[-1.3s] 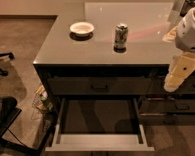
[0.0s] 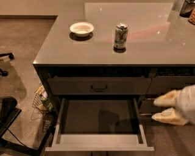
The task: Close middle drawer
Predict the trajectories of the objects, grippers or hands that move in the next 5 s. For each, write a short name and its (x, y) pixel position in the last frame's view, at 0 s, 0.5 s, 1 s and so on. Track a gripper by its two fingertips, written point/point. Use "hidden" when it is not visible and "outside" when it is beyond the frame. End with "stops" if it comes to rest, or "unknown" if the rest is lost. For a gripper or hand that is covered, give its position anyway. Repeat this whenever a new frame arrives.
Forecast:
gray drawer with metal handle: (100, 127) (100, 127) (100, 127) (100, 127) (100, 127) (100, 127) (100, 127) (100, 120) (100, 115) (99, 104) (99, 104)
robot gripper: (154, 103)/(152, 117) (147, 121)/(146, 130) (139, 139)/(139, 142) outside outside outside (124, 155)/(124, 155) (119, 153)/(119, 155) (112, 142)/(112, 144) (109, 133)/(109, 135) (110, 128)/(110, 130)

